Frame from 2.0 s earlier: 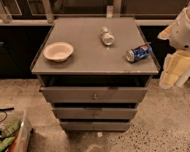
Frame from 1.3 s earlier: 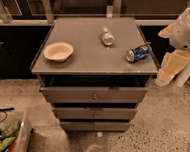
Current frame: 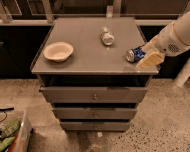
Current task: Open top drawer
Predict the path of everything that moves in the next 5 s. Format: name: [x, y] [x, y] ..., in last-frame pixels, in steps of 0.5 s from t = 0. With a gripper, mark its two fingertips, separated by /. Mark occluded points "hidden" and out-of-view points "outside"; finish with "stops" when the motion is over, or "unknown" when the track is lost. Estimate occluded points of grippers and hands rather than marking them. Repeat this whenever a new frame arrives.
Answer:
robot gripper with yellow fingers: [138, 67]/[142, 49] [138, 67]/[141, 59] [135, 76]/[138, 71] [133, 86]/[136, 82] [134, 89]/[138, 85] [134, 88]/[137, 85] [133, 92]/[135, 90] [130, 86]/[133, 83] [130, 81]/[133, 79] [131, 80]/[134, 78] [130, 85]/[133, 83]

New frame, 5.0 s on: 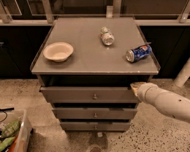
robot gripper with yellow fingers: [130, 85]/[133, 83] [126, 80]/[129, 78] [125, 78]/[128, 76] [124, 81]/[127, 79] [124, 81]/[127, 79] [124, 81]/[127, 80] [123, 81]/[125, 80] [122, 82]/[125, 80] [121, 83]/[124, 80] [121, 84]/[123, 81] [121, 85]/[123, 83]

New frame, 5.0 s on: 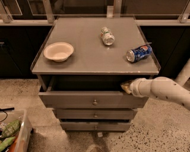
grey top drawer: [94, 91] [94, 92] [94, 92] [94, 92] [94, 94] [94, 96] [95, 97] [94, 98] stops
robot gripper with yellow fingers: [121, 85]/[123, 83] [125, 82]/[128, 80] [126, 82]/[129, 80] [120, 86]/[123, 84] [118, 88]/[121, 86] [119, 91]/[122, 88] [122, 94]/[124, 92] [128, 92]/[131, 90] [135, 90]/[138, 88] [148, 86]/[151, 84] [153, 88]/[156, 86]

